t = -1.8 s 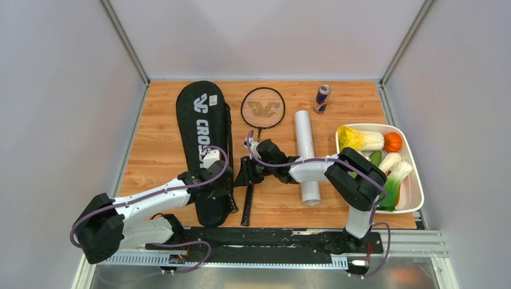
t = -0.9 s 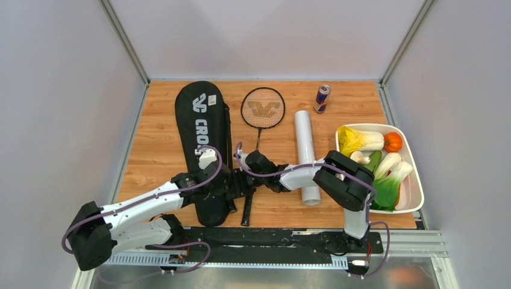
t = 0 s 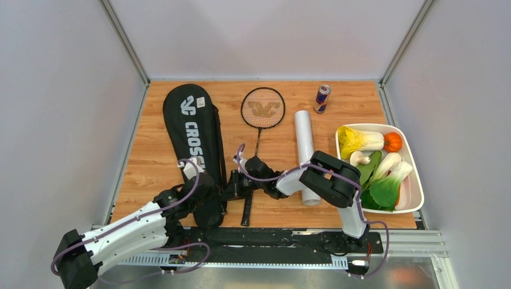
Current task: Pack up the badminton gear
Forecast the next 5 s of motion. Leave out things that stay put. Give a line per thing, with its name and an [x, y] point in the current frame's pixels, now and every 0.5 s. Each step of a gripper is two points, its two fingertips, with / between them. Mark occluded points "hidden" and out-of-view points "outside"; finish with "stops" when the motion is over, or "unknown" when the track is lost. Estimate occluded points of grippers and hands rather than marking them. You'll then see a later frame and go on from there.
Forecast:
black Crossway racket bag: [196, 146] [199, 142] [201, 137] [200, 135] [199, 135] [199, 136] [199, 136] [200, 138] [202, 141] stops
robot's left gripper: [220, 188]/[220, 188] [221, 183]/[221, 183] [223, 183]/[223, 183] [215, 179]/[222, 176] [201, 162]/[213, 160] [206, 160]/[219, 158] [213, 161]/[213, 161] [211, 162]/[211, 162] [212, 164]/[212, 164] [213, 167]/[213, 167] [217, 166]/[217, 166]
robot's right gripper: [219, 197]/[220, 197] [218, 193]/[219, 193] [217, 186]/[218, 186] [215, 185]/[217, 185] [215, 186]/[217, 186] [216, 186]/[218, 186] [217, 186]/[219, 186] [233, 171]/[240, 172] [248, 181]/[260, 184] [241, 177]/[251, 179] [267, 186]/[268, 186]

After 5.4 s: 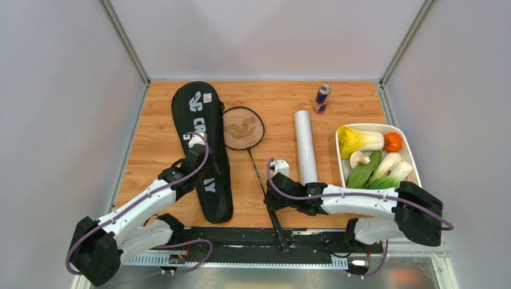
badminton racket: [251, 152] [254, 158] [255, 156] [245, 159] [224, 149] [215, 140] [213, 136] [213, 137] hidden hidden hidden
robot's right gripper: [266, 202]/[267, 201] [274, 205]/[276, 205] [277, 205]/[279, 204] [267, 208]/[269, 208] [239, 191]/[240, 191] [230, 173]/[231, 173] [228, 179]/[236, 176] [238, 201]/[244, 197] [237, 202]/[241, 200] [234, 196]/[237, 196] [231, 194]/[234, 194]

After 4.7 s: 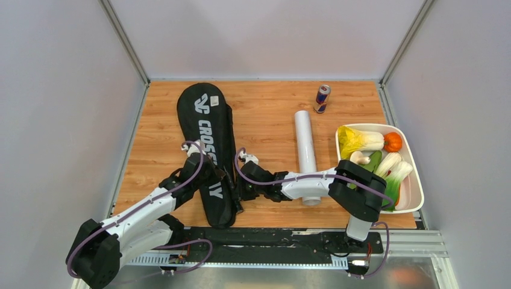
black Crossway racket bag: [208, 146] [209, 145] [209, 144] [212, 143] [220, 146] [221, 147] [222, 147] [222, 148] [226, 147] [236, 140] [230, 137]
robot's left gripper: [225, 173]/[225, 173] [222, 171]/[222, 171] [219, 168]/[219, 168] [219, 169]/[219, 169] [217, 171]/[217, 171] [218, 178]/[218, 178] [220, 181]/[225, 178] [201, 161]/[209, 156] [203, 178]/[211, 173] [197, 156]/[205, 150] [214, 165]/[223, 162]
robot's right gripper: [233, 196]/[236, 195] [227, 191]/[230, 191] [223, 193]/[226, 193] [220, 190]/[222, 191] [214, 173]/[220, 176] [222, 164]/[231, 167] [228, 159]/[243, 163] [224, 155]/[240, 159] [230, 156]/[230, 156] [240, 141]/[240, 141] [233, 139]/[233, 139]

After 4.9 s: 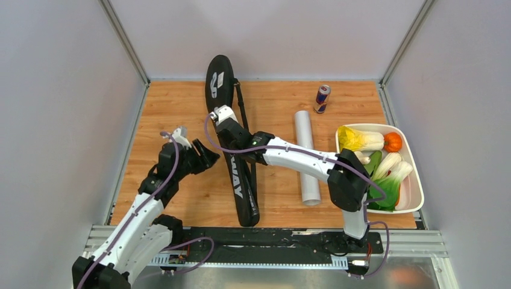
black Crossway racket bag: [231, 137] [225, 137] [224, 139] [222, 140] [221, 147] [220, 151] [220, 151] [222, 147] [239, 116] [231, 106] [229, 122]
robot's left gripper: [210, 159]/[219, 155] [233, 173]/[241, 172] [234, 173]/[243, 170] [236, 174]/[236, 174] [233, 176]/[233, 176] [230, 181]/[230, 181] [230, 181]/[230, 181] [222, 176]/[229, 172] [189, 143]/[202, 136] [162, 130]/[171, 117] [137, 126]/[141, 109]
robot's right gripper: [234, 140]/[234, 140] [229, 136]/[229, 136] [226, 138]/[226, 138] [221, 141]/[223, 140] [214, 143]/[227, 136] [230, 137]/[248, 132] [219, 149]/[232, 148] [226, 148]/[226, 148] [242, 121]/[242, 121] [242, 117]/[242, 117] [237, 108]/[237, 108]

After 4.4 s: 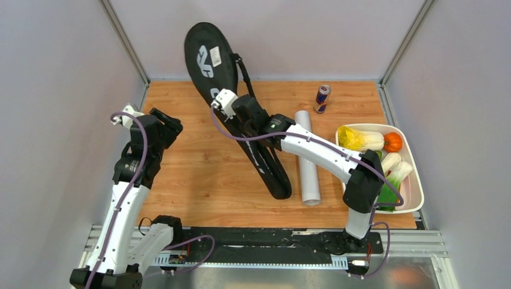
black Crossway racket bag: [232, 104] [229, 119] [226, 135] [224, 151] [223, 152] [222, 153] [224, 155] [226, 158] [227, 159] stops
white shuttlecock tube: [307, 158] [312, 157] [317, 156] [322, 156] [323, 156] [322, 156] [324, 156] stops
robot's left gripper: [167, 132]/[177, 120] [138, 126]/[143, 109] [140, 147]/[144, 129] [146, 164]/[150, 147] [149, 175]/[154, 158] [151, 178]/[155, 162] [152, 168]/[152, 168] [157, 167]/[157, 167] stops
robot's right gripper: [243, 119]/[243, 119] [239, 108]/[239, 108] [236, 141]/[236, 141] [234, 155]/[234, 155] [234, 156]/[234, 156] [234, 157]/[234, 157] [230, 164]/[232, 157] [217, 166]/[224, 150] [218, 169]/[222, 156] [216, 168]/[216, 168] [216, 189]/[216, 189]

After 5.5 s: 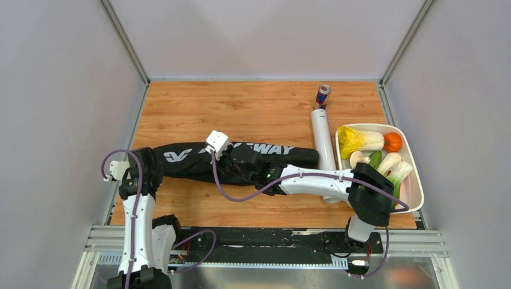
robot's left gripper: [159, 171]/[159, 171] [160, 172]/[160, 172] [166, 174]/[166, 174] [166, 178]/[166, 178] stops
robot's right gripper: [209, 153]/[209, 153] [208, 153]/[208, 153] [204, 156]/[211, 147] [205, 170]/[208, 157] [201, 182]/[201, 173] [198, 184]/[198, 176] [196, 181]/[196, 174] [195, 182]/[195, 176] [195, 181]/[193, 177] [199, 182]/[197, 178] [198, 180]/[197, 176]

